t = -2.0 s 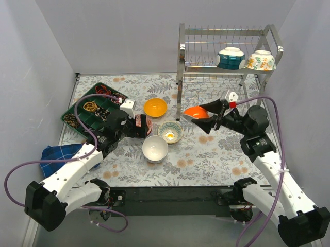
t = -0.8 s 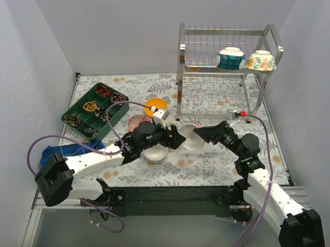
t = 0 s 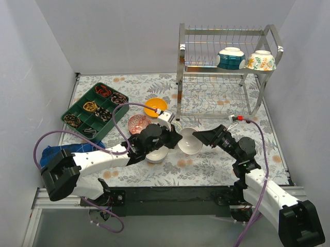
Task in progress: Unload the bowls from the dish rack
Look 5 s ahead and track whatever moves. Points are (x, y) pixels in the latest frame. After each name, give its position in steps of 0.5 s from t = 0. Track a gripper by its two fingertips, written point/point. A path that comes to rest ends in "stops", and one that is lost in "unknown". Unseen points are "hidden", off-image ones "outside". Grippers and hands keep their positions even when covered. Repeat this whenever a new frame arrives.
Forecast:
red-orange bowl with white interior: (190, 141) (170, 118) (157, 104) (155, 105) stops
robot's left gripper: (181, 135)/(182, 135) (160, 125)/(161, 125) (146, 101)/(148, 101) (146, 106)/(149, 105) (140, 101)/(156, 100) (132, 108)/(149, 107) (127, 111)/(144, 111) stops
robot's right gripper: (194, 132)/(197, 132) (195, 132)/(203, 129) (196, 136)/(206, 131) (196, 137)/(206, 131) (197, 127)/(210, 118) (206, 114)/(223, 103) (219, 83)/(239, 67) (216, 73)/(229, 53) (220, 69)/(234, 49) (220, 66)/(231, 49) (229, 50)/(234, 43)

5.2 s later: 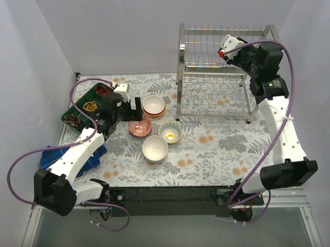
teal bowl with white spots: hidden (236, 49) (236, 49) (235, 48) (232, 46) (226, 44) (227, 44) (231, 45) (233, 58) (225, 85) (204, 117)
robot's right gripper: (229, 49)/(235, 42) (230, 46)/(234, 41) (230, 44)/(232, 41) (229, 43)/(230, 41) (229, 39)/(229, 38) (226, 40)/(226, 40) (226, 41)/(226, 40) (234, 39)/(234, 38) (246, 53)/(247, 53) (238, 79)/(238, 79) (213, 111)/(214, 111)

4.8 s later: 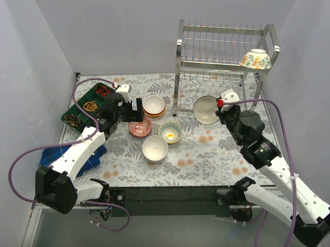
teal bowl with white spots: (208, 110) (198, 131) (200, 136) (196, 135) stops
robot's right gripper: (219, 101)/(220, 101) (209, 125)/(209, 125) (209, 133)/(210, 133) (201, 131)/(208, 130) (206, 116)/(223, 112) (230, 78)/(253, 70) (243, 67)/(265, 55) (237, 64)/(256, 48) (239, 66)/(257, 50) (238, 61)/(257, 45) (241, 60)/(261, 44)

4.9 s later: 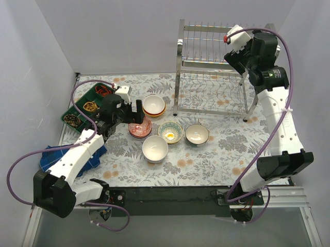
robot's left gripper: (126, 112)/(144, 114) (128, 114)/(145, 116) (128, 114)/(146, 117) (129, 114)/(146, 117) (129, 115)/(147, 117) (130, 115)/(147, 118) stops
robot's right gripper: (242, 60)/(261, 44) (241, 60)/(260, 44) (242, 60)/(261, 44) (237, 62)/(255, 45) (243, 62)/(260, 44) (241, 69)/(256, 51) (245, 68)/(261, 50) (246, 66)/(261, 48) (248, 59)/(265, 42) (249, 59)/(265, 44) (251, 53)/(263, 43)

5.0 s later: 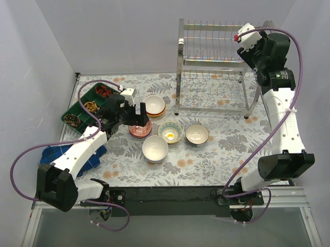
white bowl with orange flowers: hidden hidden hidden (259, 45) (250, 41) (241, 38) (228, 42) (202, 80) (184, 117) (177, 125) (172, 131)
robot's right gripper: (251, 54)/(263, 44) (255, 47)/(266, 40) (263, 42)/(268, 40) (262, 41)/(265, 40) (261, 34)/(263, 33) (245, 30)/(246, 29) (242, 36)/(244, 36) (213, 79)/(214, 78) (191, 114)/(192, 113) (183, 123)/(183, 123) (180, 128)/(181, 127)

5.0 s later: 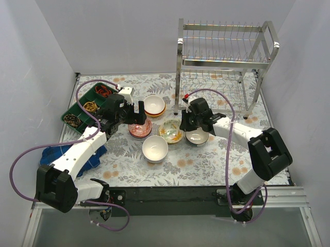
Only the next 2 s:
robot's left gripper: (129, 114)/(146, 116) (129, 114)/(146, 116) (113, 111)/(133, 111) (84, 127)/(104, 122) (77, 136)/(96, 132)
robot's right gripper: (180, 128)/(181, 127) (176, 124)/(186, 122) (206, 110)/(224, 109) (236, 119)/(256, 122) (239, 127)/(260, 130)

